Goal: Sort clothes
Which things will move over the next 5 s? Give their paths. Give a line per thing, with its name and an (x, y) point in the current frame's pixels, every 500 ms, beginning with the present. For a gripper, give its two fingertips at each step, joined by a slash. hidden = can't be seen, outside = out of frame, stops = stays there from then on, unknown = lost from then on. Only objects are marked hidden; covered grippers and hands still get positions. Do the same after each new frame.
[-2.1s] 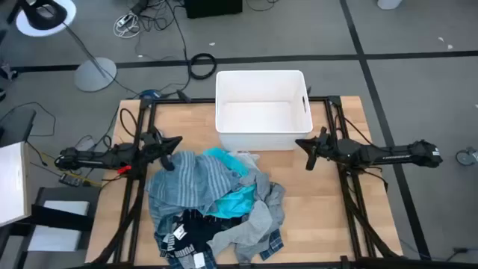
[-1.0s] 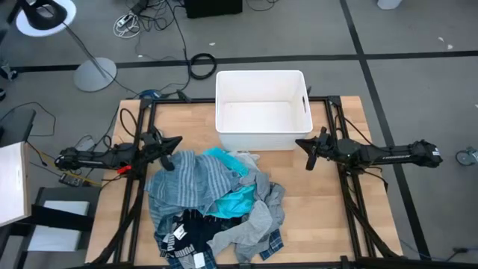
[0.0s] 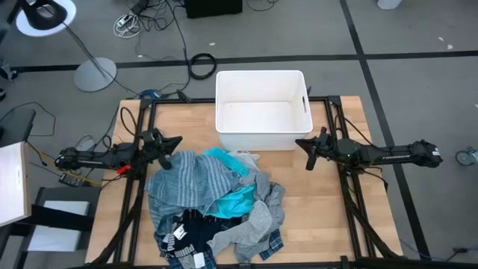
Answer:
blue striped shirt: (188, 185) (188, 185) (188, 185) (188, 185) (188, 185) (188, 185) (188, 185) (188, 185) (187, 186) (193, 180) (209, 149)
robot's left gripper: (183, 139)/(183, 139) (175, 133)/(175, 133) (167, 127)/(167, 127) (160, 124)/(160, 124) (179, 131)/(179, 131) (184, 136)/(186, 142) (181, 146)/(184, 157) (185, 165)/(188, 175) (187, 181)/(187, 181) (197, 145)/(197, 145) (220, 79)/(220, 79)

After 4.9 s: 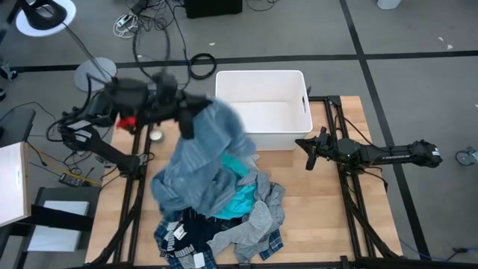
blue striped shirt: (203, 160) (235, 105) (234, 124) (232, 141) (232, 147) (232, 147) (233, 146) (247, 136) (261, 126) (269, 121) (270, 124)
robot's left gripper: (214, 95)/(214, 95) (232, 9)/(232, 9) (258, 30)/(258, 30) (252, 92)/(253, 93) (235, 97)/(238, 105) (200, 109)/(205, 117) (197, 138)/(201, 144) (213, 140)/(213, 140) (240, 87)/(240, 87) (266, 53)/(266, 53) (258, 100)/(259, 102)

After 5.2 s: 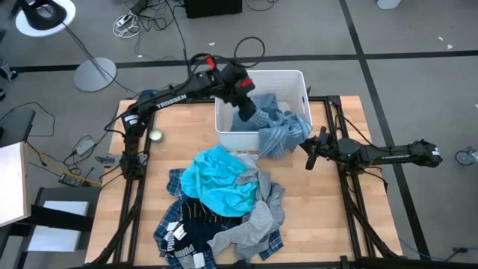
blue striped shirt: (270, 126) (270, 126) (270, 126) (270, 126) (270, 126) (270, 126) (270, 126) (270, 126) (268, 125) (262, 122) (263, 117)
robot's left gripper: (253, 104)/(255, 108) (246, 104)/(248, 109) (230, 105)/(233, 110) (224, 142)/(227, 147) (214, 160)/(217, 164) (195, 167)/(196, 171) (193, 168)/(195, 171) (195, 164)/(197, 167) stops
robot's right gripper: (295, 140)/(295, 140) (295, 140)/(295, 140) (295, 140)/(295, 139) (295, 139)/(295, 139) (296, 158)/(296, 158) (283, 167)/(283, 167) (291, 169)/(291, 169) (281, 157)/(284, 154) (267, 153)/(268, 153) (257, 122)/(257, 121) (264, 112)/(265, 111)

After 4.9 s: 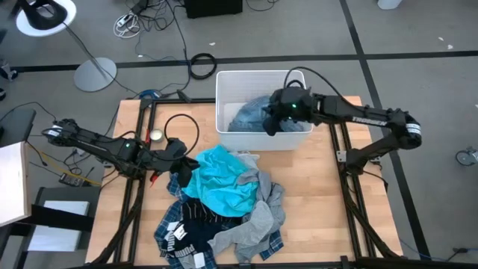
turquoise garment: (219, 182) (219, 182) (219, 182) (219, 182) (219, 182) (217, 180) (209, 165) (197, 143) (229, 81) (249, 89) (252, 112)
white cloth: (244, 161) (244, 161) (244, 161) (244, 161) (244, 161) (244, 161) (241, 157) (236, 151) (246, 126) (267, 131) (269, 130)
robot's left gripper: (198, 163)/(200, 166) (198, 163)/(200, 166) (198, 163)/(200, 167) (197, 170)/(198, 174) (188, 173)/(189, 177) (181, 174)/(181, 177) (177, 169)/(177, 173) (177, 168)/(177, 172) (178, 165)/(178, 169) (178, 161)/(179, 164) (178, 160)/(179, 163)
robot's right gripper: (263, 109)/(263, 109) (266, 112)/(270, 105) (281, 127)/(283, 119) (248, 171)/(248, 163) (228, 199)/(228, 190) (226, 199)/(226, 191) (217, 179)/(217, 179) (203, 107)/(203, 107) (255, 15)/(255, 15) (266, 22)/(267, 21) (250, 91)/(251, 91)

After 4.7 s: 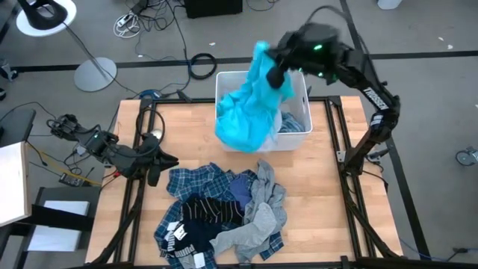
turquoise garment: (251, 104) (253, 117) (254, 120) (255, 119) stops
robot's left gripper: (178, 160)/(179, 163) (178, 160)/(179, 163) (178, 160)/(179, 163) (180, 162)/(181, 165) (186, 175)/(186, 179) (197, 197)/(197, 201) (204, 203)/(204, 205) (212, 194)/(212, 195) (207, 189)/(209, 192) (205, 198)/(209, 202) (210, 212)/(212, 214)
robot's right gripper: (264, 54)/(264, 53) (245, 105)/(246, 104) (241, 125)/(248, 120) (247, 114)/(256, 107) (263, 106)/(272, 98) (288, 148)/(297, 136) (305, 204)/(311, 193) (312, 224)/(315, 214) stops

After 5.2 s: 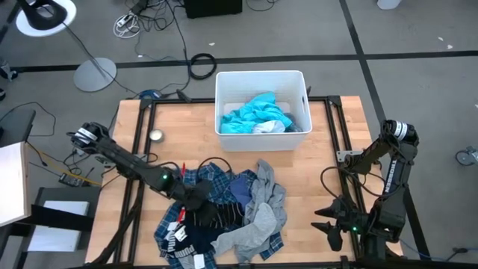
black striped sock: (205, 212) (233, 169) (241, 113) (253, 97) (257, 108) stops
robot's left gripper: (216, 213)/(216, 213) (237, 171)/(237, 171) (240, 99)/(240, 99) (255, 90)/(255, 91) (250, 85)/(251, 90) (239, 115)/(241, 121) (241, 151)/(243, 159) (226, 187)/(228, 194) (199, 188)/(201, 194) (189, 189)/(189, 195) (186, 193)/(187, 199)
robot's right gripper: (312, 224)/(315, 213) (304, 212)/(309, 202) (293, 197)/(300, 189) (287, 189)/(295, 184) (287, 189)/(295, 183) (288, 191)/(296, 184) (283, 208)/(288, 197) (265, 215)/(267, 202) (240, 210)/(241, 197) (220, 215)/(221, 202) (221, 211)/(222, 205)

